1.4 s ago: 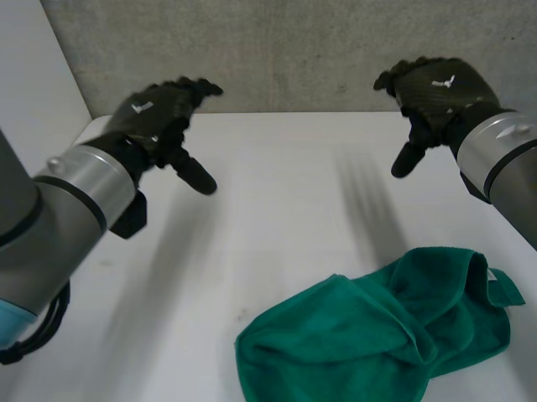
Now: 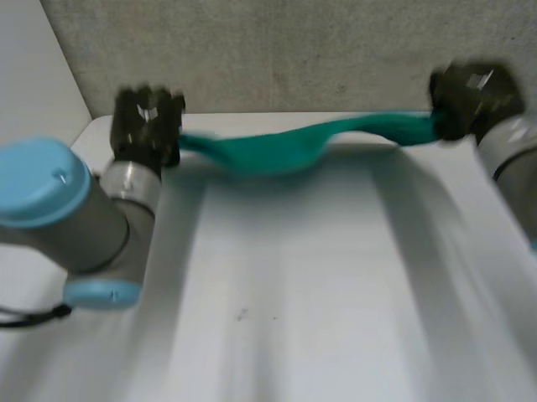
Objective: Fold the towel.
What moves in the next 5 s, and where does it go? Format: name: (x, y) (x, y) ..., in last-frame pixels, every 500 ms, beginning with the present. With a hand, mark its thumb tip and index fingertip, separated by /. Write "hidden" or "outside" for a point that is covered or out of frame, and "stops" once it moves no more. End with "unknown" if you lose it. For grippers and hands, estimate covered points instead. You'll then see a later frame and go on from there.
green towel: (294, 146) (286, 193) (282, 222) (282, 224) (280, 226) (280, 226) (281, 226) (277, 235) (269, 247) (270, 231) (273, 209)
left black-gloved robot hand: (178, 141)/(182, 126) (164, 202)/(170, 188) (155, 231)/(162, 217) (151, 221)/(162, 173) (180, 233)/(207, 171) (201, 243)/(235, 205) (201, 236)/(226, 213) (167, 255)/(182, 238) (118, 275)/(131, 257) (136, 207)/(148, 190) (153, 170)/(161, 148)
right black-gloved robot hand: (437, 130)/(433, 115) (419, 213)/(410, 195) (408, 264)/(396, 245) (407, 267)/(393, 247) (405, 271)/(392, 252) (404, 275)/(391, 257) (404, 275)/(391, 256) (413, 278)/(400, 259) (423, 269)/(408, 250) (395, 208)/(382, 192) (381, 164)/(374, 139)

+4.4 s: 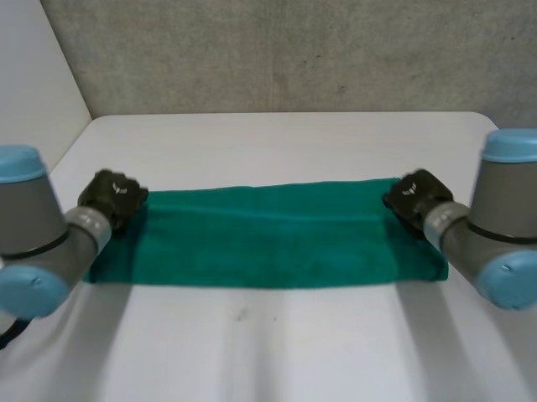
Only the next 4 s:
green towel: (269, 237) (272, 208) (279, 216) (298, 220) (318, 223) (338, 227) (298, 229) stops
left black-gloved robot hand: (132, 216)/(145, 198) (154, 172)/(160, 157) (149, 165)/(163, 111) (147, 189)/(160, 130) (146, 214)/(157, 149) (145, 238)/(154, 168) (191, 218)/(206, 145) (241, 219)/(261, 148) (221, 240)/(237, 175)
right black-gloved robot hand: (399, 218)/(385, 202) (376, 168)/(369, 153) (404, 147)/(391, 81) (408, 148)/(395, 98) (413, 149)/(399, 115) (417, 151)/(403, 131) (270, 231)/(254, 195) (354, 245)/(336, 186) (371, 265)/(356, 217)

